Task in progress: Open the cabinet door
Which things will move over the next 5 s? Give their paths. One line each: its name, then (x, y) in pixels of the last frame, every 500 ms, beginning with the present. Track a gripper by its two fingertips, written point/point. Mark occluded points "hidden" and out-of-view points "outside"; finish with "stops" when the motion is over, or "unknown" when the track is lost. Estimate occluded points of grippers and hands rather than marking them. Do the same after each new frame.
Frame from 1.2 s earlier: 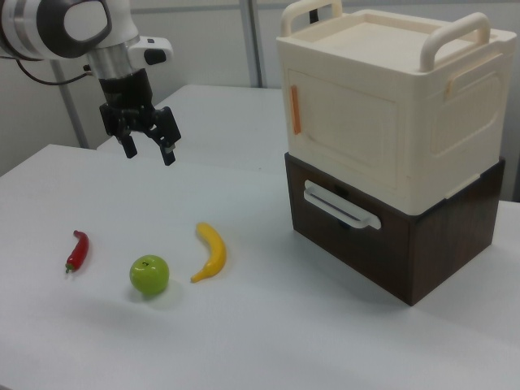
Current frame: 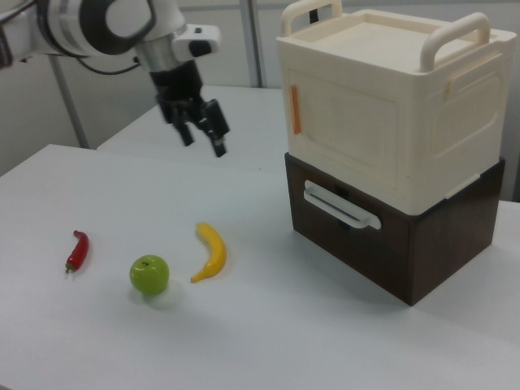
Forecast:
cream cabinet door with copper handle: (341, 126) (341, 126) (341, 126) (341, 126) (341, 126) (340, 126) (339, 127) (337, 128) (335, 130) (333, 131) (332, 132)
gripper: (220, 154)/(190, 145) (270, 143)/(244, 133) (300, 130)/(273, 117) (306, 120)/(278, 108) (303, 119)/(286, 111) (299, 116)/(291, 113) (297, 116)/(292, 114) (289, 120)/(285, 118) (280, 126)/(267, 120) (275, 104)/(249, 94) (279, 57)/(251, 47)

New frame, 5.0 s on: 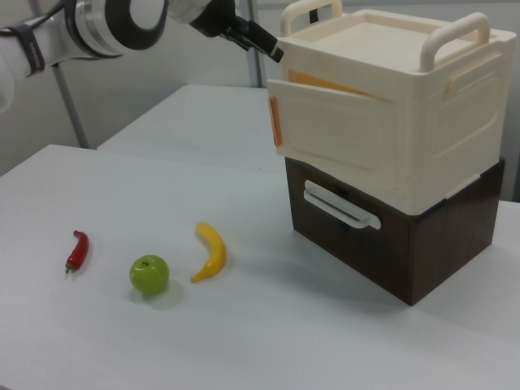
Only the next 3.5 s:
cream cabinet door with copper handle: (331, 132) (327, 136) (323, 141) (318, 151) (318, 160) (321, 167) (327, 174) (339, 182)
gripper: (280, 57)/(251, 47) (287, 72)/(258, 61) (281, 91)/(254, 82) (266, 109)/(239, 101) (260, 135)/(230, 127) (273, 148)/(238, 138) (267, 160)/(229, 151) (286, 168)/(246, 157)

